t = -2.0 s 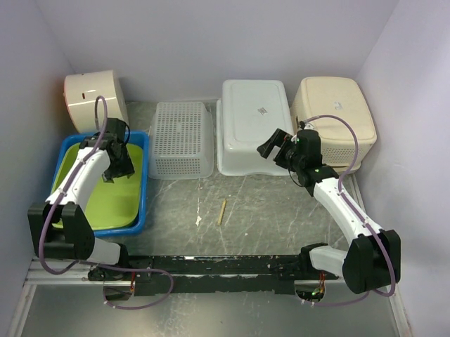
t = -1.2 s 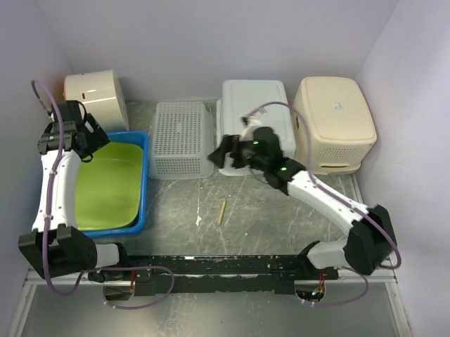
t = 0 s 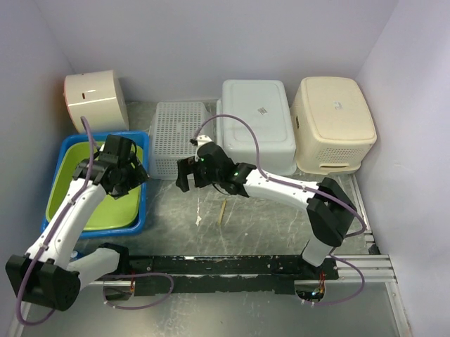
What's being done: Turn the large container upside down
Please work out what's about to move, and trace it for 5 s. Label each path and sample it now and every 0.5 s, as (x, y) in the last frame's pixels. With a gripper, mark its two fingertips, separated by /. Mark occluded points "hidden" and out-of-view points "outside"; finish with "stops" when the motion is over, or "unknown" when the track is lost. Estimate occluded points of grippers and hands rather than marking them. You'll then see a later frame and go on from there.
lime green tub: (97, 186) (97, 186) (96, 186) (92, 186) (92, 189) (98, 191) (118, 186) stops
large blue tub: (98, 185) (98, 185) (97, 185) (92, 185) (92, 188) (98, 191) (118, 187) stops
robot's left gripper: (128, 192)/(146, 180) (111, 143)/(132, 125) (105, 127)/(127, 108) (113, 134)/(135, 118) (114, 135)/(136, 119) (114, 136)/(137, 120) (117, 140)/(140, 125) (120, 141)/(142, 127) (117, 141)/(141, 127) (108, 137)/(133, 123) (110, 139)/(135, 126)
robot's right gripper: (177, 182)/(199, 174) (151, 180)/(174, 176) (122, 190)/(141, 184) (129, 201)/(141, 196) (134, 196)/(138, 194) (143, 192)/(147, 191) (162, 181)/(164, 178) (163, 188)/(171, 176) (167, 177)/(187, 175) (164, 192)/(176, 191) (168, 198)/(173, 197)

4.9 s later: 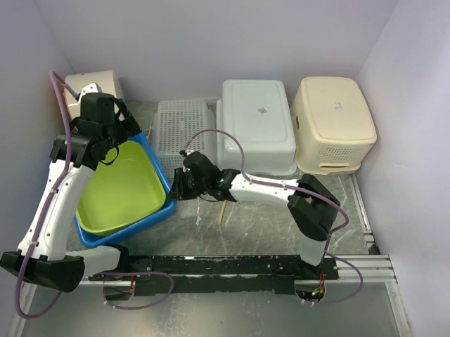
lime green tub: (117, 187) (124, 183) (129, 186) (128, 187) (127, 187) (125, 188) (125, 176) (126, 189) (132, 197) (173, 178) (204, 152)
large blue tub: (117, 187) (124, 183) (129, 186) (128, 186) (127, 187) (126, 187) (125, 187) (127, 187) (129, 190) stops
robot's left gripper: (110, 139)/(135, 126) (110, 139)/(135, 126) (111, 139)/(136, 126) (109, 133)/(135, 120) (95, 119)/(117, 104) (85, 112)/(110, 99) (85, 113)/(110, 101) (85, 109)/(110, 96) (68, 80)/(94, 65) (78, 80)/(103, 68) (115, 107)/(134, 97)
robot's right gripper: (168, 198)/(173, 197) (180, 183)/(183, 181) (185, 177)/(188, 174) (178, 176)/(188, 161) (141, 230)/(140, 203) (132, 245)/(128, 221) (126, 227)/(126, 225) (127, 216)/(127, 213) (142, 182)/(142, 179) (207, 163)/(209, 161) (247, 160)/(249, 159)

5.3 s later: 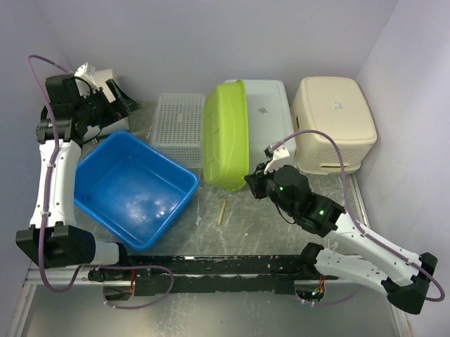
lime green tub: (226, 135) (222, 142) (215, 139) (215, 139) (207, 122) (210, 139) (224, 182) (234, 205) (235, 202) (241, 190) (237, 180)
small wooden stick: (222, 211) (222, 211) (222, 211) (222, 211) (222, 211) (222, 211) (222, 211) (222, 211) (218, 211) (217, 211) (194, 213)
robot's left gripper: (123, 116)/(141, 106) (168, 136)/(186, 132) (184, 150)/(201, 146) (185, 150)/(202, 147) (182, 147)/(200, 145) (151, 117)/(176, 116) (154, 119)/(179, 119) (166, 118)/(189, 120) (172, 123)/(194, 124) (176, 128)/(197, 130) (184, 142)/(203, 143)
robot's right gripper: (247, 176)/(248, 175) (236, 182)/(249, 179) (236, 148)/(252, 148) (224, 126)/(228, 127) (220, 131)/(220, 131) (225, 155)/(225, 155) (243, 203)/(243, 203) (244, 211)/(245, 211) (249, 207)/(250, 207) (259, 188)/(264, 191) (283, 176)/(304, 184)

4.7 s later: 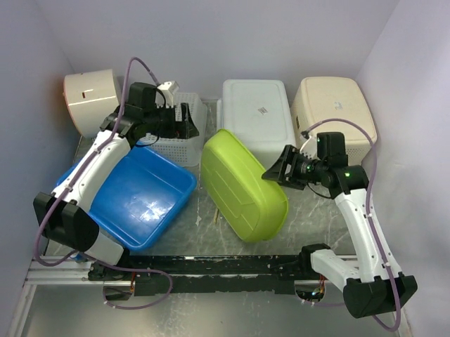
lime green tub: (243, 185) (233, 176) (233, 176) (234, 176) (241, 176) (244, 176) (262, 195) (274, 218) (277, 216) (278, 216) (290, 212)
small wooden stick: (217, 211) (177, 213) stops
robot's left gripper: (179, 132)/(199, 133) (185, 143)/(204, 144) (185, 133)/(204, 133) (196, 143)/(212, 144) (200, 145)/(215, 149) (203, 148)/(218, 152) (217, 175)/(232, 178) (224, 217)/(242, 222) (265, 206)/(279, 211) (236, 212)/(254, 219) (241, 218)/(259, 224)
robot's right gripper: (265, 177)/(277, 182) (291, 172)/(314, 182) (277, 186)/(297, 196) (265, 184)/(281, 190) (267, 185)/(284, 193) (270, 186)/(289, 195) (289, 188)/(311, 201) (299, 180)/(321, 195) (315, 164)/(336, 184) (312, 164)/(333, 184) (312, 163)/(332, 182)

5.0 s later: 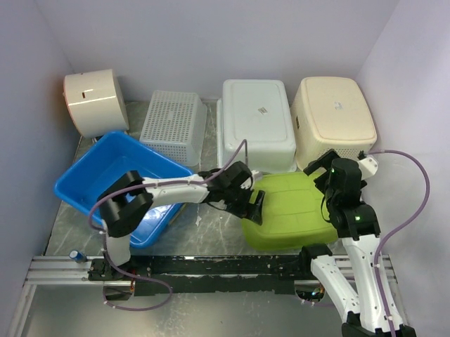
lime green tub: (291, 211) (315, 209) stops
large blue tub: (124, 188) (124, 188) (124, 188) (126, 188) (124, 188) (123, 187) (123, 187) (123, 188) (122, 188) (119, 189) (126, 169)
robot's left gripper: (243, 217)/(261, 223) (268, 209)/(284, 220) (194, 165)/(217, 169) (138, 152)/(156, 143) (146, 152)/(152, 149) (130, 145)/(132, 143) (127, 159)/(144, 145) (134, 159)/(150, 145) (142, 154)/(148, 149) (134, 145)/(138, 140) (119, 137)/(122, 133)
robot's right gripper: (312, 163)/(332, 182) (312, 162)/(332, 182) (308, 152)/(329, 170) (300, 153)/(320, 169) (296, 155)/(317, 170) (290, 156)/(311, 171) (287, 156)/(307, 171) (286, 156)/(306, 171) (286, 158)/(306, 172) (283, 158)/(304, 173) (279, 157)/(298, 171)

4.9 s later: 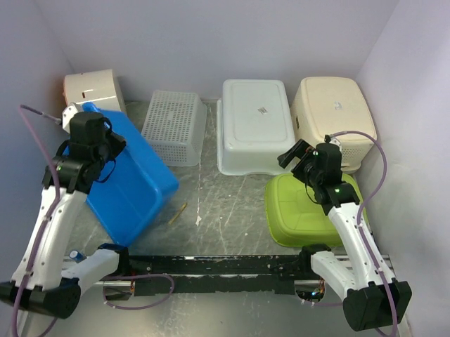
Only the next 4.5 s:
large blue tub: (120, 173) (139, 158) (143, 158) (143, 158) (143, 160) (138, 160) (133, 160) (129, 152) (144, 143) (150, 161)
robot's left gripper: (119, 141)/(123, 137) (130, 135)/(133, 132) (134, 135)/(137, 132) (131, 134)/(134, 132) (130, 137)/(133, 134) (127, 139)/(129, 136) (124, 139)/(127, 136) (115, 139)/(117, 136) (128, 145)/(130, 142) (131, 173)/(134, 167)
robot's right gripper: (280, 157)/(299, 171) (277, 156)/(296, 170) (205, 189)/(218, 181) (152, 170)/(171, 157) (139, 182)/(150, 174) (135, 177)/(143, 171) (133, 183)/(145, 174) (139, 176)/(140, 175) (164, 172)/(165, 170) (169, 193)/(169, 192)

